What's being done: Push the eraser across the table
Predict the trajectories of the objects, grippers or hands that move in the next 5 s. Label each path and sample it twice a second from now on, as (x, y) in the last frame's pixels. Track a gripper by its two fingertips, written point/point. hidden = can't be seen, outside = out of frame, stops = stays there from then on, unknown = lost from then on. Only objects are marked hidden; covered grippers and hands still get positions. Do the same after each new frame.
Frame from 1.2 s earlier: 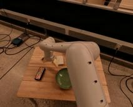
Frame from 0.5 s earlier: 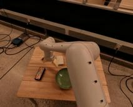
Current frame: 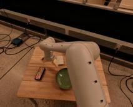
black eraser with orange label: (40, 74) (40, 74) (40, 74) (40, 74) (40, 74) (40, 74) (40, 74) (39, 77) (39, 81) (39, 83) (39, 84)
robot's right gripper: (56, 68)/(45, 65) (56, 68)/(45, 65) (56, 68)/(45, 65) (56, 68)/(45, 65) (56, 68)/(44, 65) (55, 68)/(43, 65) (54, 71)/(42, 69) (54, 73)/(41, 72) (53, 76)/(40, 75) (52, 78)/(39, 78) (52, 80)/(38, 80)

